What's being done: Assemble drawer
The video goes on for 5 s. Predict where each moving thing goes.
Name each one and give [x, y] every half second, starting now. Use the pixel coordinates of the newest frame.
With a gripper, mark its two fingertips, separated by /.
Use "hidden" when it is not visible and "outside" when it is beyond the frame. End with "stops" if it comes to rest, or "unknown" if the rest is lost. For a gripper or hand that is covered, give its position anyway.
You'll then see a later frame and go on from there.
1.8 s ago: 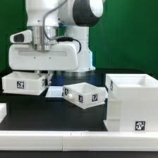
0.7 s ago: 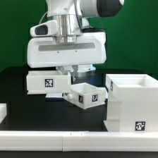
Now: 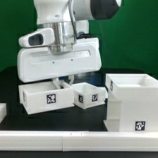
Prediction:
white drawer with knob: [47, 97] [45, 101] [47, 101] [51, 102] [58, 104] [72, 110] [84, 114] [93, 116] [96, 117] [98, 119] [105, 119]
gripper: [63, 93]/[64, 93] [60, 96]/[61, 96] [63, 97]/[64, 97] [61, 97]/[62, 97] [58, 99]/[59, 98] [63, 105]/[63, 104] [71, 107]/[71, 107] [80, 109]/[80, 109] [84, 111]/[84, 111] [87, 114]/[87, 113] [92, 114]/[92, 113]

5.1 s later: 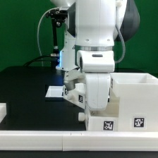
white drawer with knob: [106, 119] [104, 119] [104, 119] [104, 119] [105, 119] [111, 119] [122, 119] [126, 118] [126, 118] [127, 118] [129, 119]
gripper: [92, 114]/[92, 113] [92, 112]/[91, 109] [73, 102]/[72, 92] [46, 116]/[49, 103] [65, 118]/[66, 105] [88, 119]/[88, 107] [103, 120]/[102, 108] [99, 120]/[99, 108] [92, 120]/[93, 108] [98, 122]/[99, 110] [93, 123]/[96, 111]

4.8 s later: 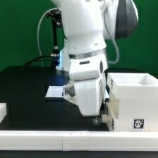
gripper: [98, 122]/[101, 110] [87, 113]/[91, 103] [85, 112]/[90, 102] [76, 94]/[80, 88] [77, 90]/[78, 85] [72, 85]/[63, 81] [75, 83]/[66, 79] [65, 82]/[59, 79] [68, 84]/[61, 80] [74, 87]/[66, 83] [76, 93]/[68, 88]

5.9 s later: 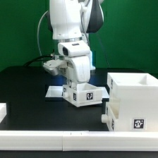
white drawer with knob: [82, 95] [78, 86] [80, 83] [84, 85] [87, 89] [88, 91] [89, 94] [91, 96] [94, 96] [95, 96] [96, 95]
gripper: [72, 91]/[72, 91] [68, 82]/[68, 81] [79, 78]/[79, 78] [80, 79]/[80, 79] [81, 83]/[81, 82] [80, 83]/[80, 82] [85, 82]/[84, 81] [85, 86]/[85, 85] [87, 87]/[87, 86] [89, 85]/[89, 85] [89, 86]/[89, 85]

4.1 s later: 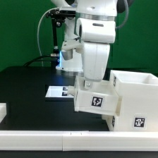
white drawer with knob: [95, 96] [96, 96] [96, 95] [97, 96] [98, 97] [100, 97] [100, 97] [103, 97] [107, 99] [109, 101] [109, 102]
gripper: [89, 86]/[89, 86] [89, 86]/[89, 85] [89, 86]/[89, 85] [88, 87]/[88, 87] [91, 87]/[91, 86] [91, 89]/[91, 88] [92, 88]/[92, 87] [97, 88]/[96, 88] [102, 89]/[102, 88] [103, 90]/[102, 87] [94, 75]/[92, 67]

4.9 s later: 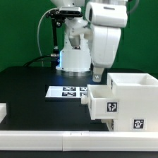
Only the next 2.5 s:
white drawer with knob: [109, 102] [109, 102] [109, 102] [112, 102] [122, 102] [130, 101]
gripper: [98, 81]/[95, 73] [76, 86]/[75, 75] [70, 95]/[70, 83] [75, 100]/[75, 88] [92, 100]/[91, 88] [99, 101]/[98, 87]

